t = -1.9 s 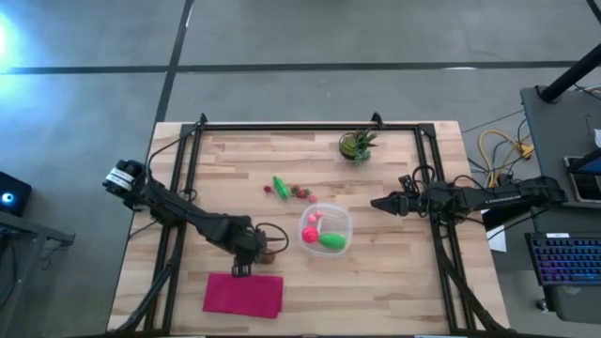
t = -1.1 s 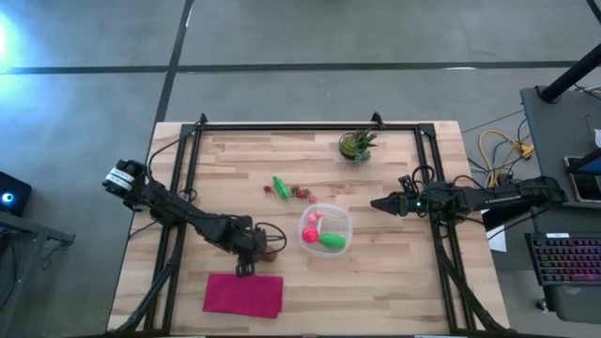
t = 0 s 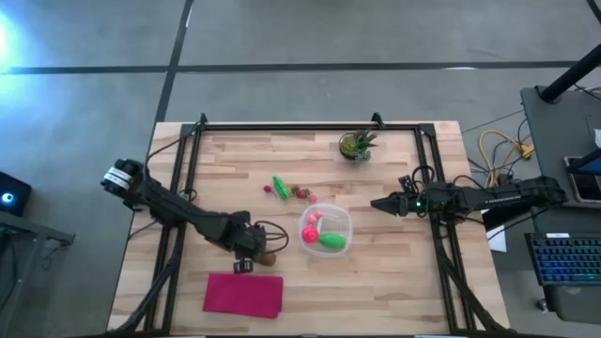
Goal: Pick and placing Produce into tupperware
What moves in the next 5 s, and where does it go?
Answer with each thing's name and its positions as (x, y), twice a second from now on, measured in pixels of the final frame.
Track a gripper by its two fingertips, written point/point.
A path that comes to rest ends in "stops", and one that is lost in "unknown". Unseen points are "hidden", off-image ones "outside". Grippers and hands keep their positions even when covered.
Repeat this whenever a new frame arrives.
robot's left gripper: (252, 244)/(253, 250) (307, 225)/(308, 231) (329, 215)/(331, 227) (301, 215)/(304, 224) (276, 227)/(277, 236) (267, 248)/(266, 258) (269, 249)/(268, 259) (269, 247)/(269, 257) stops

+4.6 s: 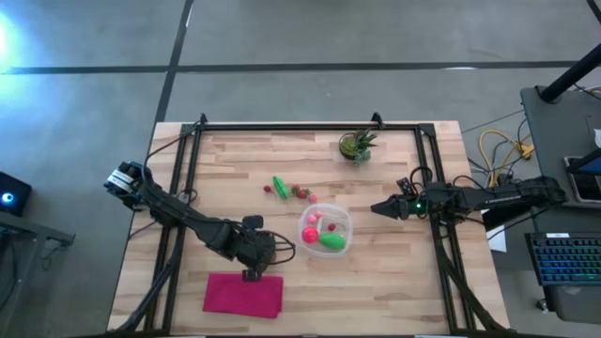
brown kiwi: hidden hidden hidden hidden hidden (308, 223) (329, 208) (328, 218) (327, 219) (332, 219) (337, 220)
robot's left gripper: (267, 247)/(267, 257) (266, 244)/(266, 262) (268, 249)/(265, 267) (271, 243)/(269, 261) (271, 245)/(271, 262) (285, 237)/(286, 253) (330, 204)/(332, 219) (327, 215)/(329, 230) (327, 208)/(332, 222) (325, 208)/(332, 226) (301, 211)/(306, 232)

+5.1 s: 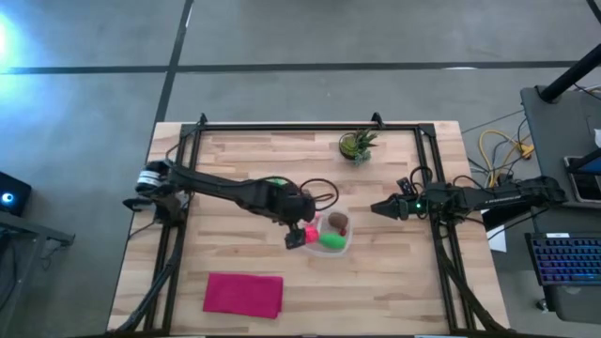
robot's left gripper: (300, 210)/(305, 230) (283, 200)/(289, 220) (277, 199)/(284, 218) (276, 199)/(284, 218) (271, 201)/(277, 220) (262, 186)/(269, 206) (244, 194)/(251, 210) (238, 193)/(244, 209) stops
robot's right gripper: (371, 209)/(370, 206) (382, 198)/(373, 192) (421, 177)/(398, 172) (417, 177)/(395, 172) (367, 166)/(377, 157) (358, 153)/(375, 141) (330, 160)/(347, 151) (318, 179)/(333, 170) (312, 193)/(325, 184) (308, 198)/(320, 189) (307, 202)/(318, 193)

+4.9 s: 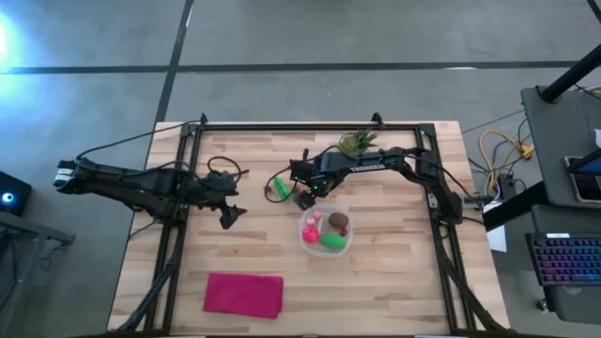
robot's right gripper: (307, 202)/(319, 193) (308, 201)/(317, 194) (306, 200)/(314, 194) (308, 200)/(315, 195) (306, 198)/(311, 195) (321, 210)/(324, 205) (315, 219)/(320, 208) (307, 195)/(308, 180) (303, 198)/(302, 184) stops

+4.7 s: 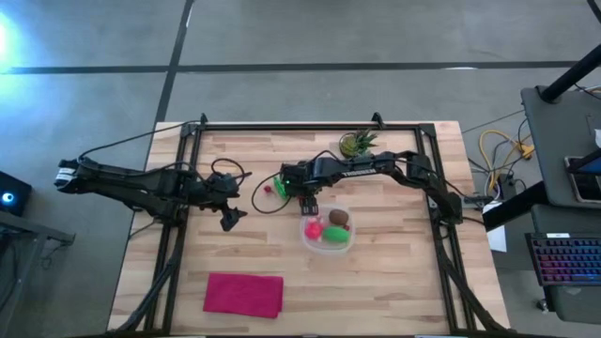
robot's right gripper: (302, 200)/(301, 188) (300, 197)/(300, 188) (320, 204)/(321, 196) (339, 226)/(340, 217) (333, 228)/(334, 213) (296, 198)/(300, 181) (287, 193)/(292, 177) (295, 192)/(302, 179) (289, 188)/(298, 176) (292, 188)/(301, 178) (294, 188)/(301, 180)

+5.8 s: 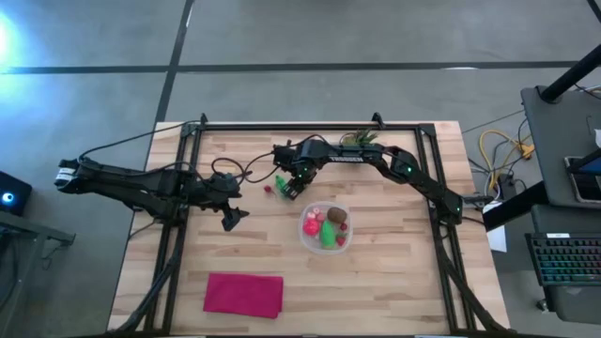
robot's left gripper: (242, 196)/(249, 212) (242, 196)/(249, 212) (242, 196)/(249, 212) (244, 199)/(251, 214) (250, 204)/(256, 220) (247, 197)/(250, 213) (240, 193)/(242, 208) stops
robot's right gripper: (296, 189)/(301, 184) (310, 187)/(314, 180) (339, 211)/(342, 202) (334, 233)/(336, 224) (321, 212)/(326, 195) (294, 189)/(303, 176) (279, 185)/(288, 173) (278, 191)/(286, 181) (282, 194)/(288, 184) (285, 190)/(288, 184) (292, 189)/(294, 182)

